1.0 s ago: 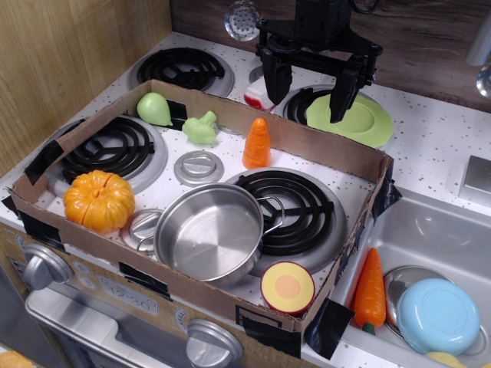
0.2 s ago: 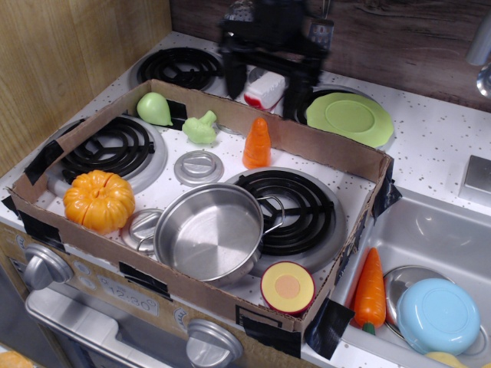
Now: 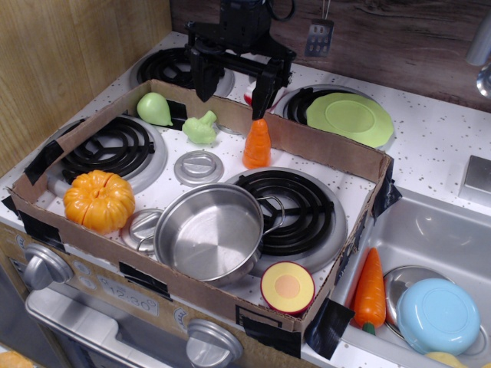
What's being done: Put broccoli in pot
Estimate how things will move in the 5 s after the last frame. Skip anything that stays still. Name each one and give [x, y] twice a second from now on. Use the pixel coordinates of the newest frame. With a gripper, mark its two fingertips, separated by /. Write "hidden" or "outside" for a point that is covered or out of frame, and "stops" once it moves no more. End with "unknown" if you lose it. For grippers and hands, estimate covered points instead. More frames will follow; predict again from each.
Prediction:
green toy broccoli: [200, 129] [200, 129] [200, 129] [200, 129] [200, 129] [201, 129] [204, 130] [199, 125] [184, 97] [189, 109] [213, 140]
black robot gripper: [204, 101]/[256, 120] [170, 83]/[222, 97] [153, 84]/[202, 98] [165, 96]/[211, 109] [169, 111]/[213, 124] [173, 122]/[215, 134] [185, 133]/[222, 144] [182, 128]/[217, 138] [165, 99]/[203, 112] [166, 112]/[210, 124] [186, 146]/[238, 156]

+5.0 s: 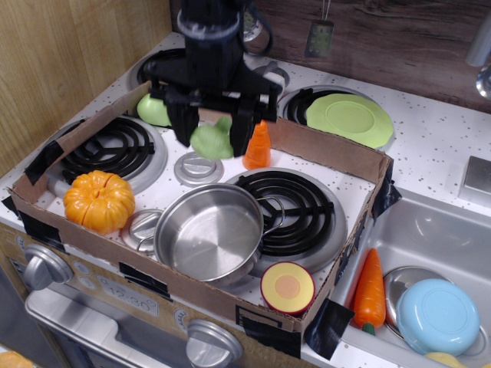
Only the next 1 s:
green toy broccoli: [213, 140] [222, 191] [192, 258]
black robot gripper: [186, 146]/[238, 156] [198, 184]/[250, 194] [173, 179]/[236, 192]

